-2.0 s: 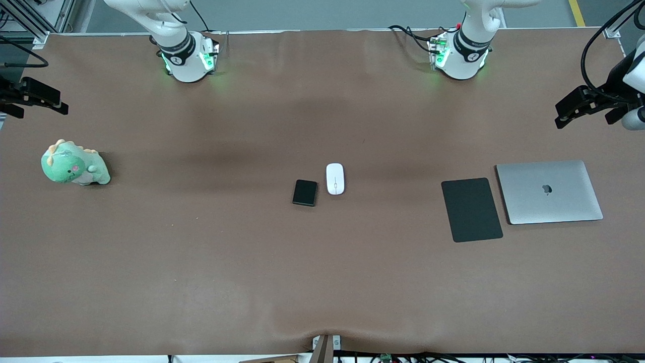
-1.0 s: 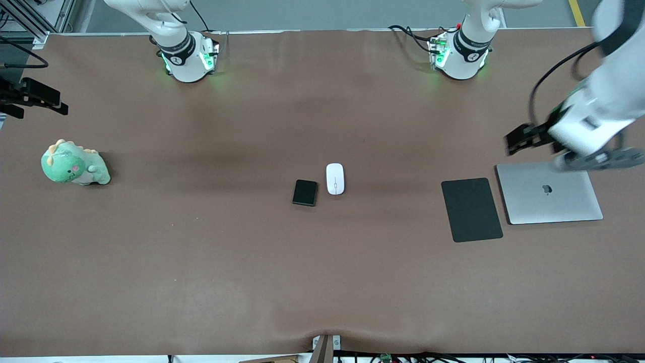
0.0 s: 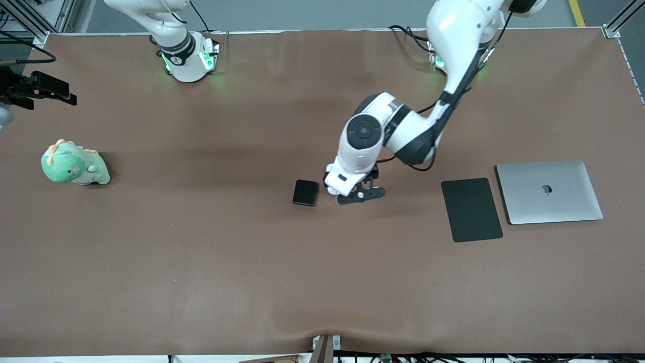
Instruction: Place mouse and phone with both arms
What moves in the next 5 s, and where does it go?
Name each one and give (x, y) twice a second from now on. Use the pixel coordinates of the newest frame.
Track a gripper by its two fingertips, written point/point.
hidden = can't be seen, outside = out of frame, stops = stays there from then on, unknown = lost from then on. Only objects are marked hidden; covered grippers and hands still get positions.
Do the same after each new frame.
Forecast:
white computer mouse: (336, 178) hidden hidden hidden hidden hidden (467, 218) stops
robot's left gripper: (334, 186)/(362, 181) (322, 182)/(348, 177) (324, 182)/(348, 177) (328, 180)/(343, 177) (355, 201)/(371, 196) (438, 224)/(457, 219) (461, 226)/(478, 222) (463, 219)/(480, 215) (463, 221)/(487, 216) (504, 226)/(537, 219) (540, 188)/(581, 179)
robot's right gripper: (35, 105)/(75, 101) (32, 106)/(72, 102) (21, 107)/(62, 103) (31, 112)/(71, 108) (43, 123)/(80, 120) (94, 146)/(129, 137) (143, 157)/(178, 151) (200, 167)/(234, 164) (233, 176)/(265, 172) (263, 183)/(293, 181) (283, 189)/(310, 187)

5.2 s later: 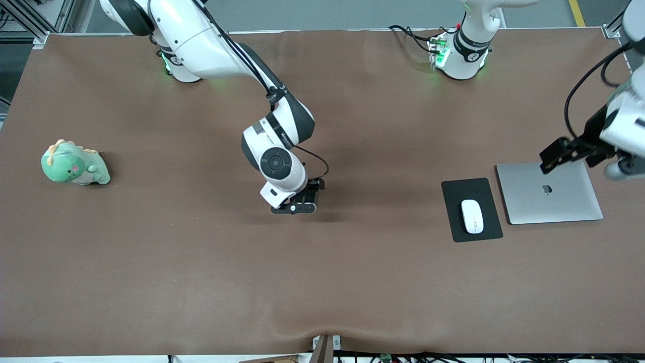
small black phone: (305, 193) (305, 193) (305, 193) (305, 193) (297, 198) (278, 201) (241, 199) (195, 196) (164, 191) (148, 185) (149, 179)
robot's left gripper: (545, 170)/(587, 164) (554, 136)/(597, 130) (556, 136)/(599, 130) (555, 137)/(598, 130) (552, 137)/(595, 131) (550, 137)/(593, 131) (550, 137)/(593, 131) (550, 136)/(593, 130) stops
robot's right gripper: (290, 188)/(316, 187) (289, 191)/(315, 193) (292, 191)/(317, 194) (296, 191)/(316, 192) (288, 193)/(309, 195) (268, 196)/(290, 200) (229, 195)/(251, 198) (183, 194)/(204, 194) (149, 190)/(169, 189) (135, 183)/(154, 182) (136, 178)/(158, 177)

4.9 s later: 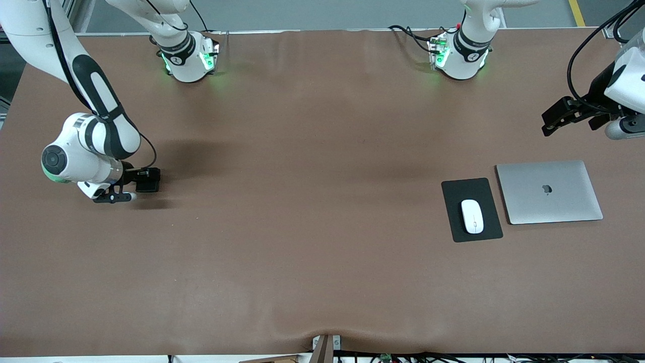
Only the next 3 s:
robot's right gripper: (138, 179)/(157, 177) (127, 183)/(151, 181) (100, 195)/(128, 190) (66, 194)/(99, 187) (40, 177)/(78, 168) (15, 129)/(59, 118) (33, 111)/(76, 104)

